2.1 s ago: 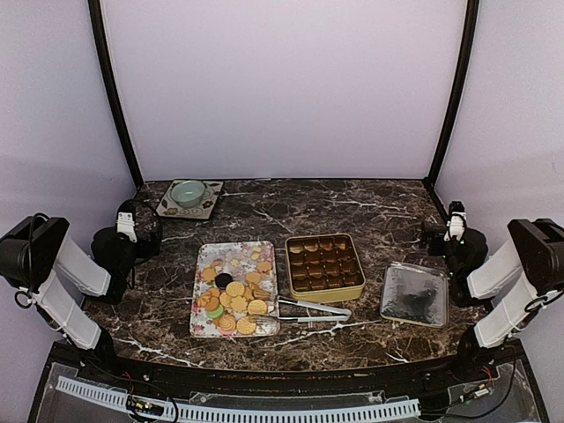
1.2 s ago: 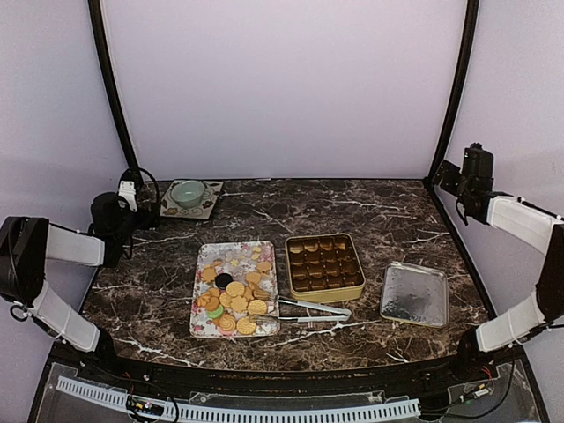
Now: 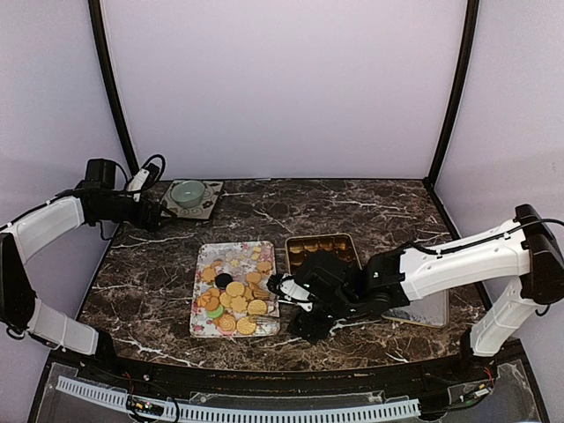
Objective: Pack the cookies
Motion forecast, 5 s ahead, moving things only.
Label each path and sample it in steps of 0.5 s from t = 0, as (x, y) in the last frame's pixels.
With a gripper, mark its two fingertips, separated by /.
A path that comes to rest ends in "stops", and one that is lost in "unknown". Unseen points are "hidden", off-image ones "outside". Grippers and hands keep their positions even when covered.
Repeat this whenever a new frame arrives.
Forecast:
white-handled metal tongs: (300, 310) (300, 310) (300, 310) (300, 309) (265, 284) (239, 279) (230, 275) (228, 259) (230, 203) (239, 171) (238, 169)
robot's left gripper: (155, 207)/(175, 217) (160, 210)/(175, 224) (162, 211)/(174, 226) (166, 222)/(171, 240) (182, 234)/(175, 258) (183, 232)/(173, 254) (186, 249)/(180, 263) (186, 255)/(186, 257) (197, 196)/(197, 197) (196, 173)/(195, 172) (190, 173)/(190, 173)
robot's right gripper: (289, 331)/(304, 305) (298, 329)/(307, 309) (301, 332)/(304, 324) (300, 323)/(300, 322) (266, 297)/(266, 296) (231, 290)/(232, 289) (223, 289)/(224, 288) (218, 288)/(223, 275) (276, 201)/(298, 189) (260, 189)/(275, 188) (254, 166)/(259, 169)

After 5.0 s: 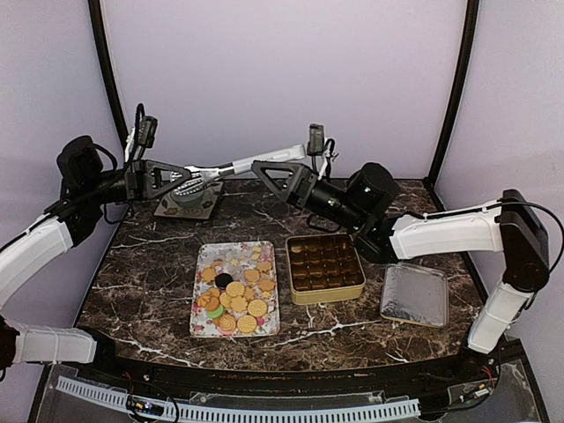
white-handled metal tongs: (238, 169) (236, 167) (236, 167) (245, 179) (237, 210) (217, 233) (211, 236) (208, 241) (203, 246) (215, 234) (263, 213)
tan leaf-shaped cookie: (208, 275) (208, 275) (208, 275) (208, 275) (208, 275) (208, 275) (209, 274) (211, 272) (208, 274) (217, 262) (259, 242)
robot's left gripper: (190, 173)/(190, 173) (188, 175)/(187, 175) (187, 174)/(186, 175) (192, 187)/(190, 190) (171, 204)/(179, 205) (162, 225)/(174, 227) stops
robot's right gripper: (254, 166)/(259, 169) (253, 158)/(251, 161) (252, 161)/(250, 163) (254, 165)/(257, 165) (243, 207)/(250, 204) (210, 230)/(218, 225) (205, 239)/(216, 231) (200, 241)/(212, 232) (196, 249)/(206, 240) (199, 240)/(209, 232) (265, 199)/(277, 193)

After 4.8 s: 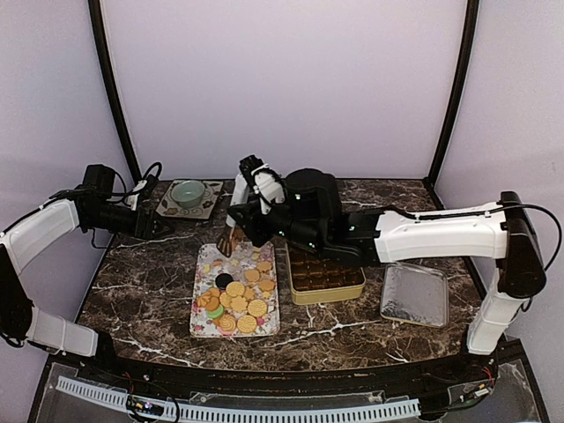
white-handled metal tongs: (234, 215) (299, 212) (301, 215) (298, 210) (296, 212) (279, 219) (234, 244) (217, 253) (200, 263) (193, 267) (193, 272)
tan leaf-shaped cookie: (231, 243) (294, 242) (298, 244) (296, 241) (296, 245) (296, 249) hidden hidden hidden hidden hidden
robot's right gripper: (231, 209)/(243, 202) (296, 208)/(308, 203) (298, 211)/(309, 206) (295, 206)/(306, 201) (292, 207)/(307, 201) (269, 217)/(283, 209) (228, 243)/(240, 234) (210, 245)/(223, 235) (190, 264)/(202, 253) (185, 266)/(196, 255) (185, 272)/(196, 260)

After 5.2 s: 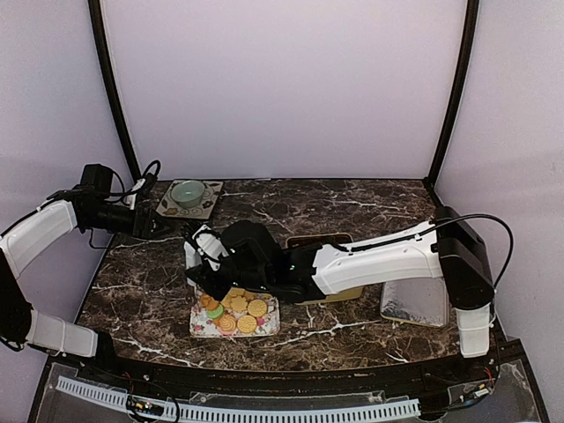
white-handled metal tongs: (194, 273) (196, 273) (229, 247) (278, 209) (303, 206) (319, 210) (302, 215) (271, 227) (251, 241) stops
orange flower-shaped cookie: (205, 300) (207, 300) (232, 278) (273, 243) (297, 239) (315, 242) (312, 247) hidden hidden hidden hidden
robot's right gripper: (187, 276)/(197, 263) (191, 272)/(199, 262) (198, 255)/(207, 246) (266, 210)/(275, 204) (311, 204)/(320, 199) (315, 203)/(325, 199) (311, 205)/(323, 199) (263, 225)/(275, 217) (239, 241)/(251, 233) (241, 239)/(253, 230) (245, 246)/(257, 238)

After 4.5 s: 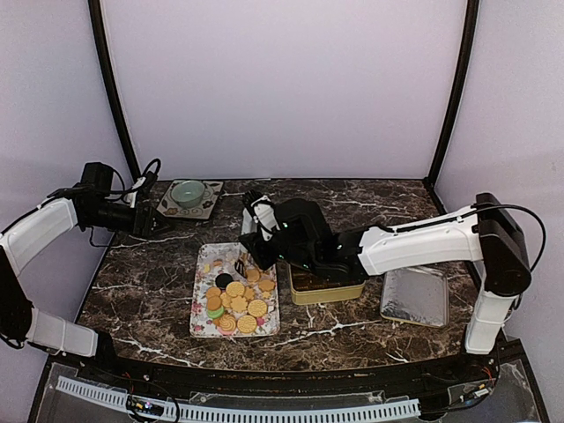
white-handled metal tongs: (246, 243) (250, 244) (254, 243) (256, 232) (250, 235) (249, 236) (250, 226) (306, 191) (328, 203) (329, 204) (319, 198)
tan scalloped cookie: (252, 275) (253, 271) (253, 267) (251, 267) (252, 266) (249, 268) (248, 260) (297, 228) (322, 239) (331, 242) (330, 242)
robot's right gripper: (241, 239)/(254, 230) (245, 246)/(257, 239) (250, 235)/(260, 229) (253, 223)/(265, 217) (245, 230)/(259, 222) (244, 231)/(254, 225) (246, 221)/(255, 217) (305, 183)/(314, 180) (334, 197)/(342, 194) (330, 200)/(340, 197) (324, 196)/(337, 191)

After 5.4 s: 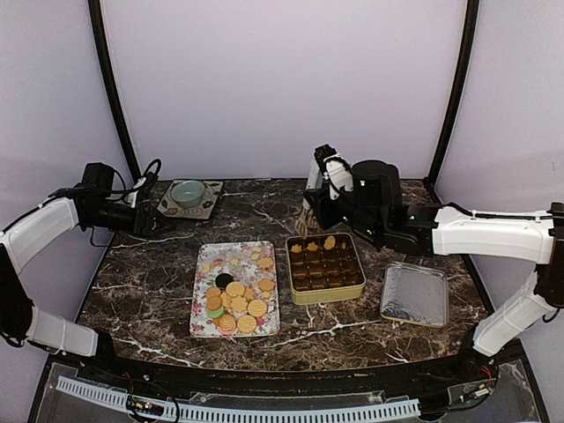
white-handled metal tongs: (309, 198) (278, 212) (261, 223) (258, 227) (257, 230) (258, 232) (259, 231) (261, 224) (260, 223) (257, 229) (258, 233)
robot's right gripper: (305, 193)/(317, 188) (273, 215)/(284, 209) (254, 225)/(264, 219) (251, 224)/(263, 217) (252, 229)/(264, 222) (255, 227)/(264, 222) (256, 223)/(264, 218) (260, 211)/(267, 207) (253, 220)/(265, 213) (252, 225)/(265, 218) (254, 227)/(264, 222)

